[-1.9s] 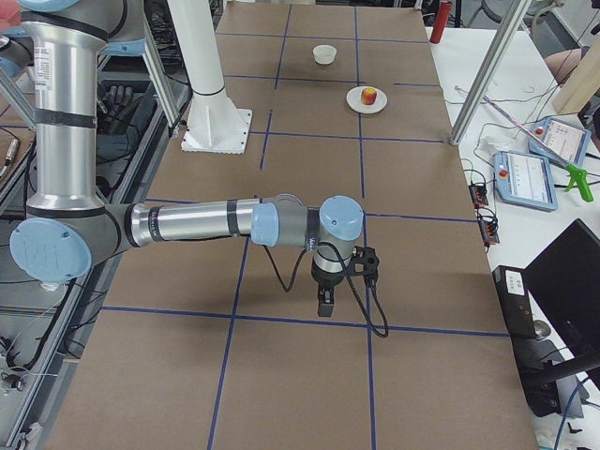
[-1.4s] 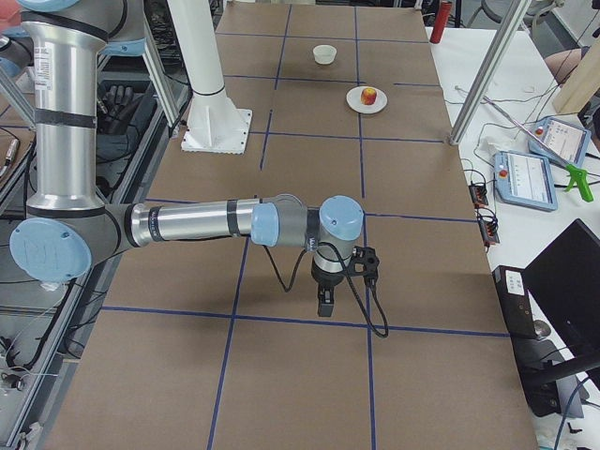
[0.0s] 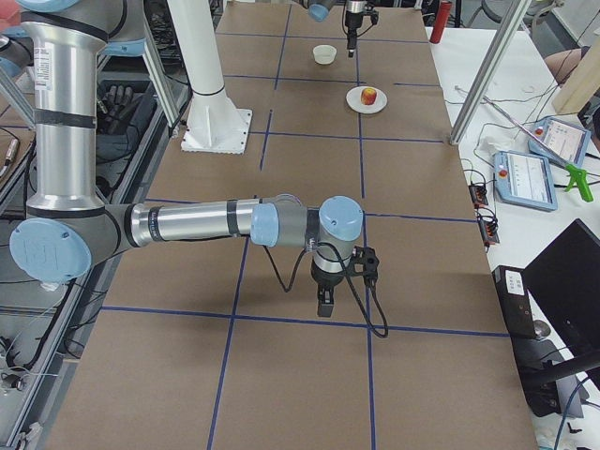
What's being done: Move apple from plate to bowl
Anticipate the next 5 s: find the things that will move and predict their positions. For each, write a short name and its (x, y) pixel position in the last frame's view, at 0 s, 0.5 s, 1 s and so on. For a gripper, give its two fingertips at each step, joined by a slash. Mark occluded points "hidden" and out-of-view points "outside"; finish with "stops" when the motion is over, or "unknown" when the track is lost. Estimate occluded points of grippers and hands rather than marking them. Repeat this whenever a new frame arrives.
red-yellow apple: (368, 96) (368, 96) (368, 96) (368, 96) (372, 91) (374, 85) (352, 63) (332, 45) (325, 45) (324, 49) (322, 52)
right gripper: (351, 57)/(351, 53) (363, 73)/(360, 68) (374, 88)/(369, 83) (373, 99)/(367, 95) (376, 95)/(370, 91) (376, 90)/(371, 85) (352, 69)/(350, 64) (330, 51)/(331, 46) (323, 51)/(323, 45) stops

